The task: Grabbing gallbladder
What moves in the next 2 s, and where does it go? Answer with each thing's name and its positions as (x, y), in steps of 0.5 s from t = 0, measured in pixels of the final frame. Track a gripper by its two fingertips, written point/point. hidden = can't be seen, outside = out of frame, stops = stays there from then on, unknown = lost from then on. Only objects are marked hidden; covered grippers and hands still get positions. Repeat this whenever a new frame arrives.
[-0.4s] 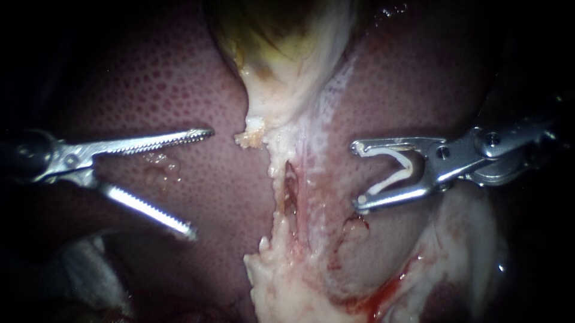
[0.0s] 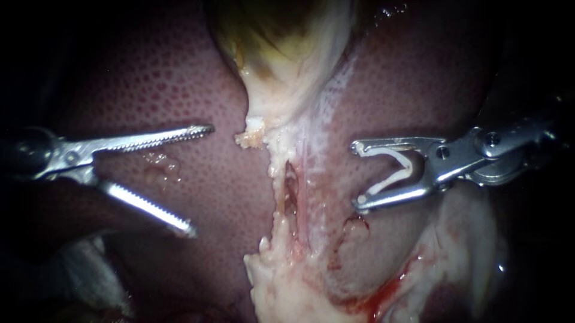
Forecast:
left gripper: (213, 128)/(195, 234) (242, 84)/(245, 170) (261, 109)/(268, 146) (245, 112)/(249, 131) (232, 114)/(234, 118)

